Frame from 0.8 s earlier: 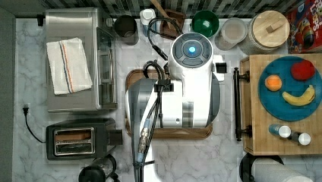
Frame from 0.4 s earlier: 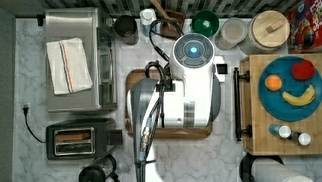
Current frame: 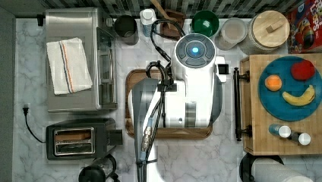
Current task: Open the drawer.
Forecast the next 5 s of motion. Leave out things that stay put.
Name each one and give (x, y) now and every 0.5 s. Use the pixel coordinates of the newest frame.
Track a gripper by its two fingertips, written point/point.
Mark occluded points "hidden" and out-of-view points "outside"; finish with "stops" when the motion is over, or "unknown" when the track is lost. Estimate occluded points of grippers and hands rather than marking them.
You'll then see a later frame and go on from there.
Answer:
gripper: (196, 94)/(177, 77) (203, 86)/(181, 73) (221, 93)/(197, 89) (239, 97)/(215, 95) (251, 92)/(226, 91) (251, 90)/(227, 89) (245, 95)/(223, 95) (242, 102)/(221, 102) (242, 104)/(221, 104) (242, 97)/(220, 96) (236, 89)/(214, 90)

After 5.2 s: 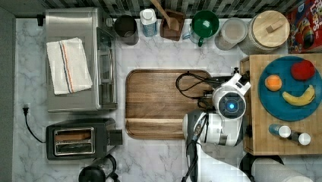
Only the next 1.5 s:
gripper: (232, 91)/(211, 92) (221, 101)/(200, 98) (198, 98)/(177, 96) (185, 99)/(165, 98)

